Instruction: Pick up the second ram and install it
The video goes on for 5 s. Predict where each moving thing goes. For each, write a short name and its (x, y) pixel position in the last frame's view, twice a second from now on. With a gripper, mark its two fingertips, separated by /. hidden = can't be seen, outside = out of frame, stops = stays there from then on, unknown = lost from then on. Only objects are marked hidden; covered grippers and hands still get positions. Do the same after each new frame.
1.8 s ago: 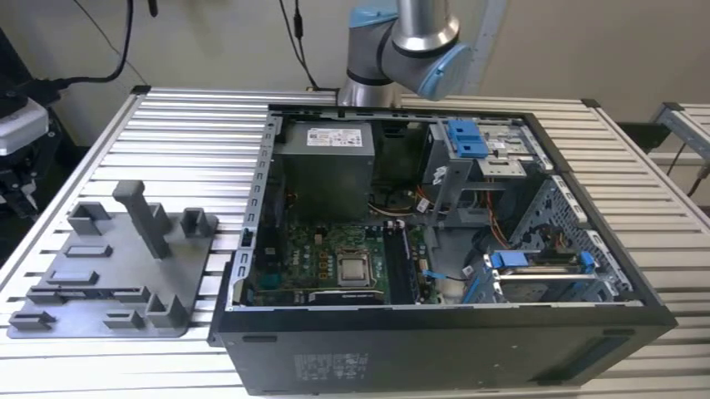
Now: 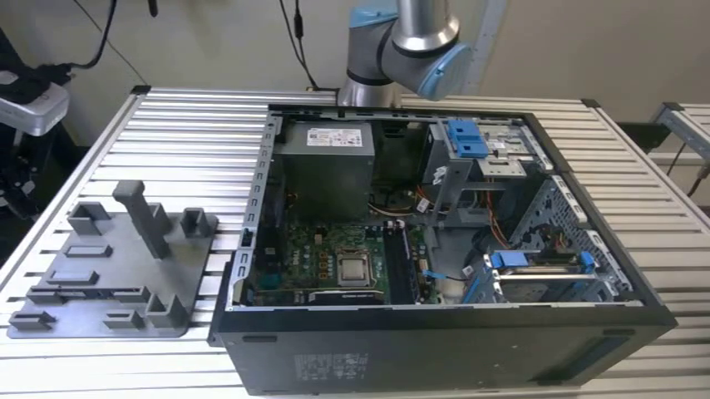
gripper: (29, 217)/(28, 217) (29, 218)/(28, 218) (28, 218)/(28, 219) (28, 219)/(27, 219) (27, 219)/(27, 220) (27, 220)/(27, 220) (27, 220)/(27, 220) (27, 220)/(27, 220) (28, 219)/(26, 221) (35, 211)/(19, 230) (37, 209)/(17, 232)

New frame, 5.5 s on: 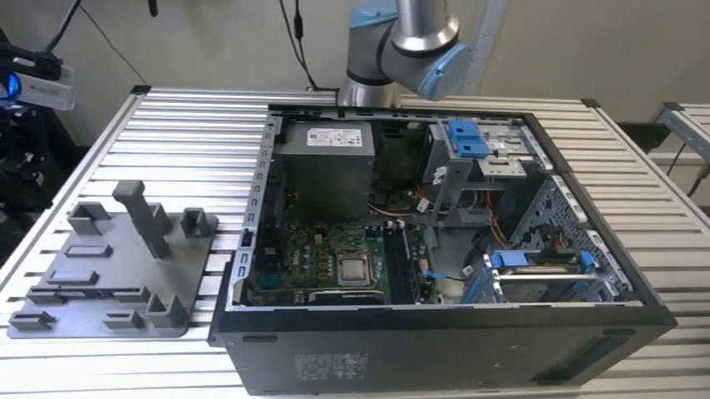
gripper: (43, 211)/(23, 235) (47, 215)/(28, 238) (49, 216)/(30, 239) (50, 217)/(31, 241) (51, 219)/(32, 242) (52, 220)/(34, 243) stops

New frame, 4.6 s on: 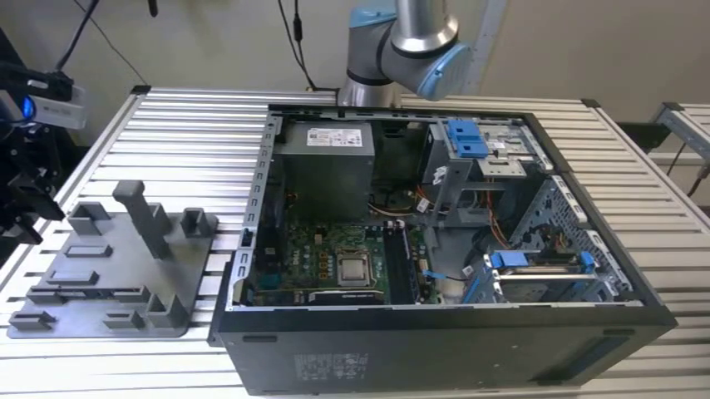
gripper: (55, 223)/(37, 246) (56, 224)/(37, 247) (56, 224)/(38, 247) (57, 224)/(39, 247) (59, 226)/(41, 249) (62, 231)/(44, 253) (64, 233)/(47, 256) (66, 235)/(49, 258) (67, 237)/(50, 259) stops

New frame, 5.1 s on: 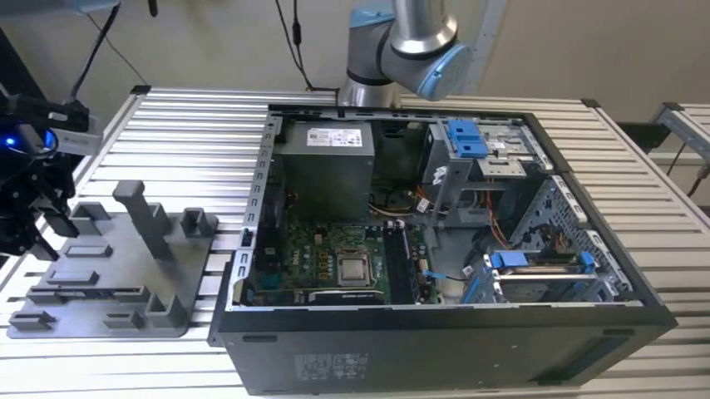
gripper: (70, 240)/(54, 263) (72, 241)/(56, 264) (73, 243)/(57, 265) (73, 243)/(57, 265) (74, 244)/(58, 266) (77, 248)/(62, 270) (81, 252)/(66, 274) stops

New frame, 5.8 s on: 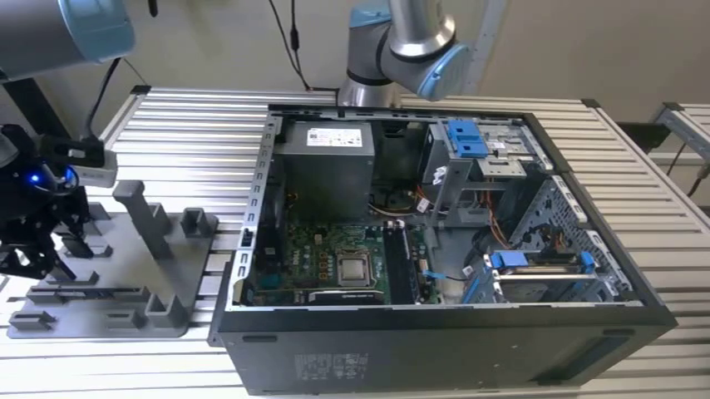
gripper: (86, 261)/(71, 283) (85, 272)/(70, 294) (86, 278)/(72, 301) (91, 280)/(78, 303) (94, 283)/(82, 306) (97, 285)/(85, 308) (98, 286)/(87, 308) (99, 283)/(88, 305) (100, 282)/(89, 304) (99, 283)/(89, 302) (97, 287)/(92, 298)

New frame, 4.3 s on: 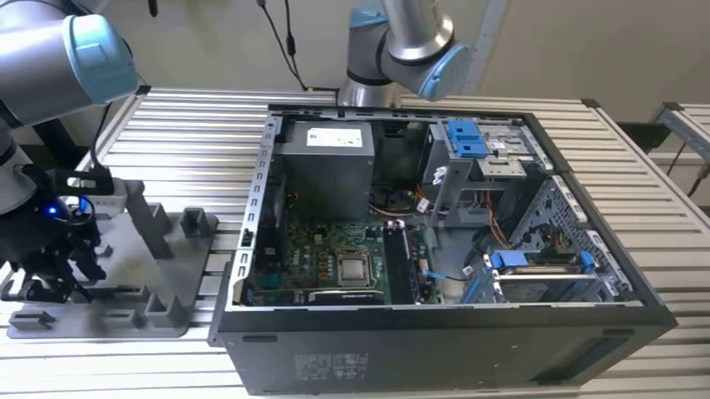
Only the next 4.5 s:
gripper: (100, 282)/(89, 304) (97, 287)/(92, 298) (97, 287)/(92, 298) (96, 290)/(93, 295) (95, 291)/(94, 294) (95, 291)/(94, 294) (95, 291)/(94, 294) (94, 290)/(93, 293) (91, 287)/(90, 289) (87, 282)/(86, 285)

